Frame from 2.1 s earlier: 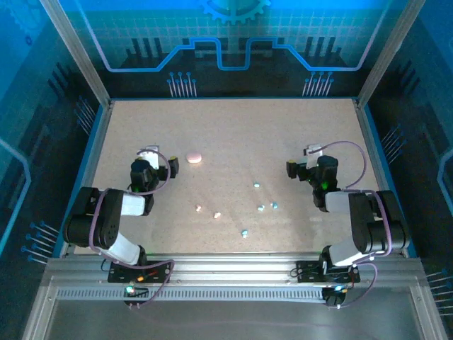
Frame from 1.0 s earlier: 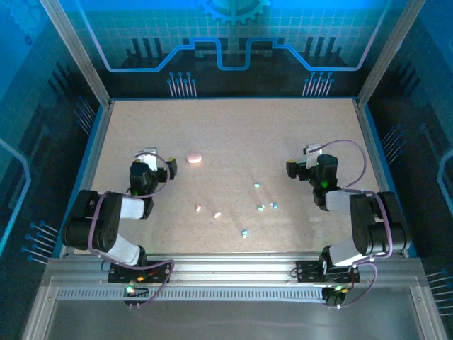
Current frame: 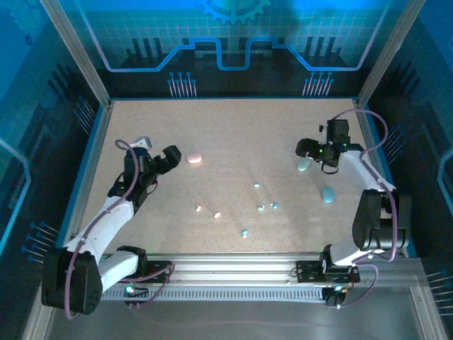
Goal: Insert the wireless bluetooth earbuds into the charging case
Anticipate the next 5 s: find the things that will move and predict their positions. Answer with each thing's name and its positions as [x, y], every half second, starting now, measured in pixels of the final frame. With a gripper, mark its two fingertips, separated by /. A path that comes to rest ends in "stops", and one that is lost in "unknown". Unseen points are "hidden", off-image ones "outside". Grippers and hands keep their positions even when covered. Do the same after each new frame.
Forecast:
mint green charging case: [304, 164] [304, 164] [304, 164] [304, 164] [304, 164] [292, 160] [273, 153] [257, 149] [255, 152] [252, 155] [250, 156]
robot's left gripper: [155, 160]/[175, 150] [172, 164]/[192, 156] [171, 164]/[191, 157] [171, 165]/[191, 158] [171, 165]/[191, 158] [171, 165]/[191, 158] [172, 165]/[192, 158] [199, 146]/[213, 144] [234, 155]/[246, 158] [243, 157]/[251, 159] [239, 155]/[243, 155]
robot's right gripper: [301, 150]/[320, 156] [300, 158]/[316, 163] [298, 162]/[310, 166] [298, 164]/[311, 166] [298, 164]/[310, 166] [298, 166]/[309, 168] [291, 161]/[299, 161] [251, 161]/[256, 152] [246, 165]/[250, 155] [245, 166]/[248, 156] [248, 167]/[259, 146]

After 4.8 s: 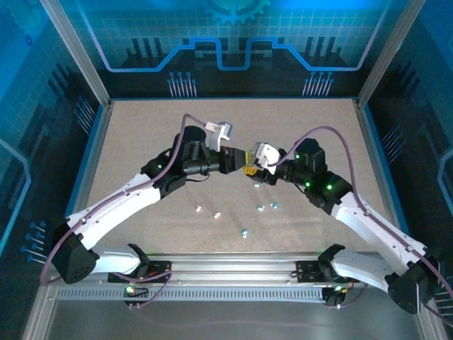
mint green charging case: [251, 157] [248, 153] [245, 149] [243, 146] [242, 146] [242, 145] [242, 145] [242, 146] [242, 147] [239, 149] [237, 152]
robot's left gripper: [244, 155]/[249, 156] [234, 148]/[237, 147] [238, 146]/[240, 144] [238, 145]/[240, 143] [238, 144]/[240, 142] [239, 145]/[240, 143] [239, 145]/[240, 143] [239, 145]/[240, 143] [238, 146]/[240, 143] [234, 149]/[241, 146] [223, 155]/[232, 171]
robot's right gripper: [245, 166]/[251, 151] [256, 160]/[269, 140] [247, 156]/[254, 140] [242, 153]/[246, 139] [241, 153]/[246, 139] [240, 154]/[245, 140] [240, 154]/[246, 139] [241, 153]/[246, 139] [241, 154]/[246, 141] [239, 150]/[241, 141] [240, 153]/[240, 145]

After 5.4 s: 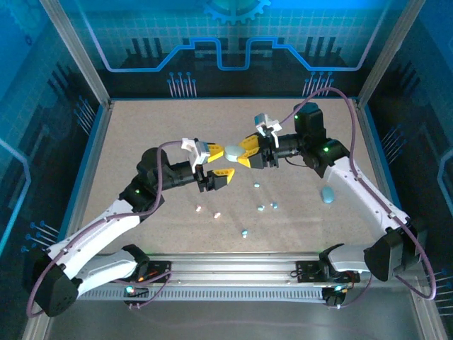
robot's left gripper: [226, 152]/[234, 169] [228, 152]/[235, 167] [230, 154]/[235, 167] [230, 157]/[235, 169] [230, 159]/[234, 171] [230, 159]/[233, 168] [229, 159]/[233, 168] [231, 164]/[233, 172] [231, 164]/[234, 172] [231, 162]/[235, 174] [234, 159]/[239, 175]
robot's right gripper: [240, 157]/[239, 150] [239, 161]/[238, 154] [237, 163]/[236, 155] [237, 165]/[236, 156] [237, 167]/[236, 158] [235, 165]/[234, 155] [235, 163]/[234, 152] [234, 159]/[234, 148] [234, 157]/[234, 150] [233, 153]/[233, 150] [234, 151]/[235, 148]

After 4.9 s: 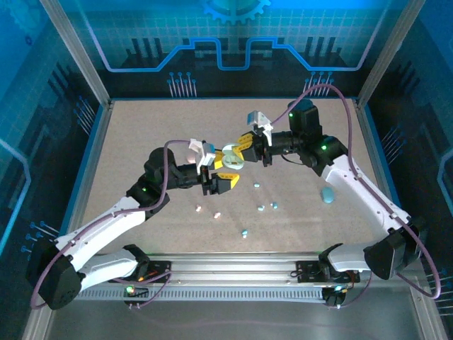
mint green charging case: [233, 157] [233, 159] [233, 158] [232, 162] [224, 161] [222, 159] stops
robot's left gripper: [234, 160]/[239, 175] [234, 158]/[239, 171] [235, 160]/[238, 169] [234, 164]/[237, 173] [225, 163]/[229, 170] [223, 161]/[227, 169] stops
robot's right gripper: [234, 150]/[235, 147] [234, 151]/[235, 148] [234, 152]/[235, 147] [235, 151]/[237, 138] [276, 136]/[286, 135] [260, 169]/[270, 170] [250, 168]/[259, 168] [247, 172]/[256, 172] [247, 181]/[255, 180] [250, 185]/[259, 184] [246, 187]/[255, 187]

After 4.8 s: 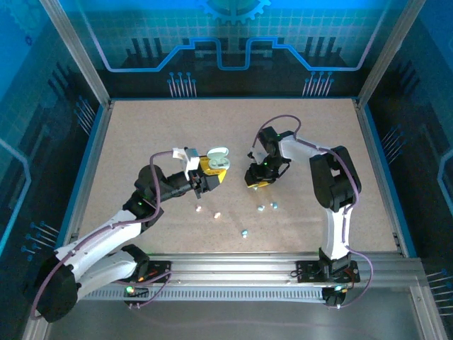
mint green earbud: [255, 187] [245, 193] [241, 193] [241, 193] hidden [239, 191] stops
robot's right gripper: [248, 186]/[257, 186] [239, 191]/[247, 191] [237, 189]/[246, 189] [232, 193]/[243, 194] [232, 196]/[243, 197] [232, 192]/[243, 192] [232, 190]/[241, 189] stops

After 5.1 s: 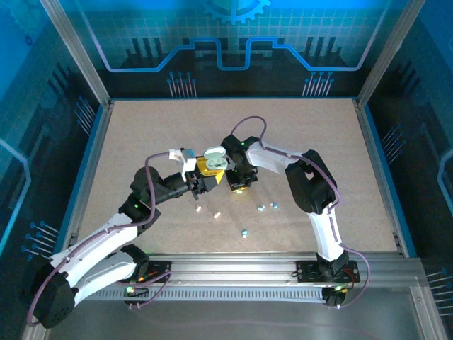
mint green charging case: [216, 159] [213, 157] [216, 157] [220, 157] [224, 156] [226, 155] [226, 156] [226, 156] [226, 155] [226, 154] [223, 153]
mint green earbud: [239, 191] [246, 171] [246, 154] [242, 154] [235, 157] [229, 160] [226, 160] [225, 160] [226, 159] stops
robot's left gripper: [217, 162]/[222, 169] [214, 158]/[219, 165] [217, 159]/[222, 166] [221, 159]/[227, 168] [225, 156]/[232, 165] [227, 155]/[233, 164] [228, 156]/[235, 164] [228, 155]/[234, 164] [228, 156]/[235, 164] [227, 153]/[233, 162] [221, 152]/[228, 161]
robot's right gripper: [236, 190]/[239, 189] [242, 169]/[245, 169] [244, 149]/[244, 150] [242, 148]/[242, 150] [232, 151]/[233, 152] [225, 155]/[227, 156] [223, 155]/[226, 155] [221, 155]/[225, 155] [222, 156]/[227, 155] [232, 153]/[239, 152] [281, 176]/[289, 181]

